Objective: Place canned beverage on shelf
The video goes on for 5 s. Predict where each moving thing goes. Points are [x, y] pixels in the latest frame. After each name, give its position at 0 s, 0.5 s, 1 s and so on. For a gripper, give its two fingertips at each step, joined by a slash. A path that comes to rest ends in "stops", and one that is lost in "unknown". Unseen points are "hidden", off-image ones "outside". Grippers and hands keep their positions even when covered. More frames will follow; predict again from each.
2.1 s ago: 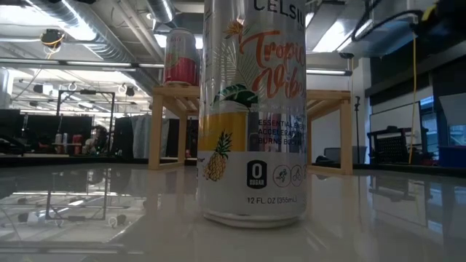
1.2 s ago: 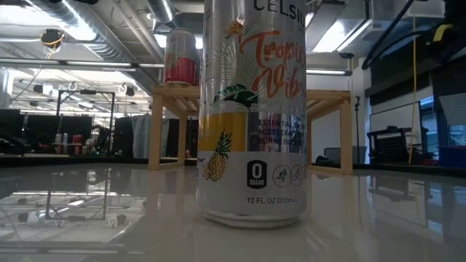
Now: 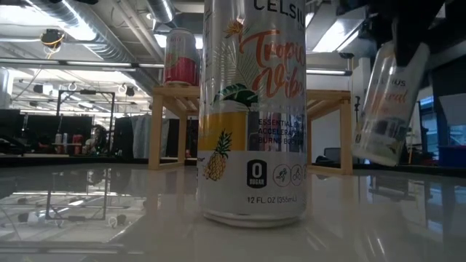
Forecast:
white Celsius Tropical Vibe can: [390, 104] [383, 113] [377, 122] [371, 123] [366, 124] [366, 124] [366, 124] [366, 124] [364, 121] [354, 103] [300, 18]
robot's right gripper: [396, 65]/[385, 73] [389, 72]/[374, 79] [380, 86]/[363, 89] [375, 95]/[354, 97] [362, 65]/[337, 76] outside/[354, 21] [360, 33]/[367, 53] [357, 72]/[358, 79] [357, 96]/[357, 100] [356, 86]/[354, 92] outside/[323, 3]

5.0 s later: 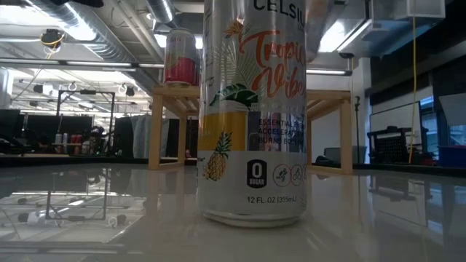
robot's left gripper: [102, 6]/outside [106, 14]/outside [109, 15]/outside [110, 15]/outside [110, 16]/outside [110, 16]/outside [110, 15]/outside [116, 12]/outside outside [136, 35]/outside [158, 112]/outside
robot's right gripper: outside/[323, 3] [293, 6]/[297, 14] [284, 35]/[288, 41] [283, 44]/[286, 49] [280, 46]/[284, 52] [274, 43]/[279, 50] [289, 8]/[294, 23] outside outside outside [351, 42]/[321, 72]

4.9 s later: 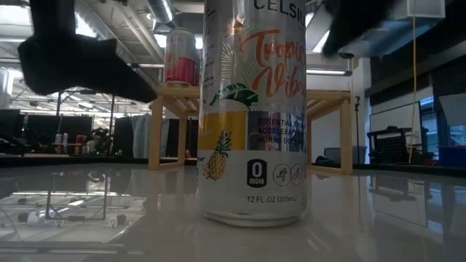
white Celsius Tropical Vibe can: [253, 103] [252, 103] [258, 100] [264, 98] [261, 98] [266, 103] [266, 103] [266, 102] [265, 102] [270, 99] [256, 39]
robot's left gripper: [161, 102]/outside [177, 121]/[220, 29] [154, 146]/[196, 80] [171, 145]/[218, 89] [160, 145]/[205, 82] [165, 142]/[211, 79] [145, 109]/[178, 31] [122, 101]/[146, 8] [127, 99]/[153, 10] [125, 98]/[145, 7] outside
robot's right gripper: outside/[323, 43] [287, 34]/[282, 72] [299, 32]/[289, 76] [294, 12]/[283, 67] [296, 16]/[284, 68] [329, 18]/[301, 74] outside outside/[239, 9] outside/[242, 36] outside/[240, 44] outside

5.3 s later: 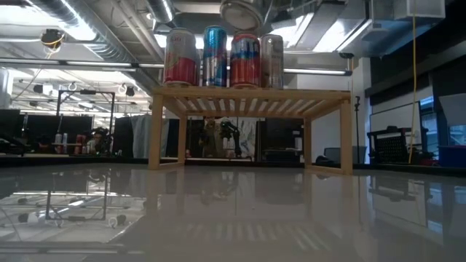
white Celsius Tropical Vibe can: [248, 4] [281, 12] [288, 44] [276, 52] stops
robot's right gripper: outside outside [278, 17]/[284, 26] [266, 28]/[270, 37] [263, 34]/[268, 42] [262, 33]/[267, 42] [262, 33]/[268, 43] [265, 28]/[270, 39] [265, 28]/[271, 38] [268, 26]/[274, 36] [265, 30]/[271, 40]

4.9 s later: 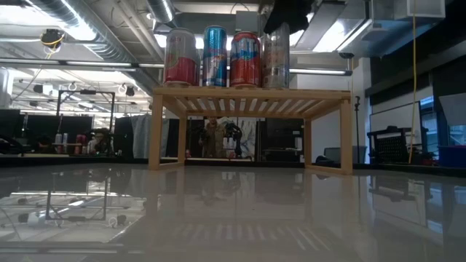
robot's left gripper: outside outside outside outside outside [144, 4]/outside outside [126, 14]/[120, 1] [119, 11]/outside [124, 20]/[115, 9] [130, 41]/[124, 32]
robot's right gripper: [265, 30]/[271, 39] [264, 32]/[271, 42] [265, 20]/[274, 34] outside outside outside outside outside outside [364, 27]/[364, 27] [365, 59]/[364, 60]

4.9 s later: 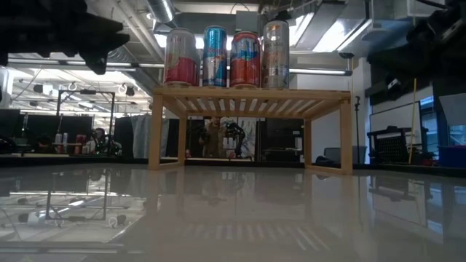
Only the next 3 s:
robot's left gripper: [129, 38]/[123, 29] [124, 49]/[119, 40] [125, 68]/[121, 61] stops
robot's right gripper: [368, 54]/[368, 54] [363, 63]/[363, 63] [358, 73]/[358, 73] stops

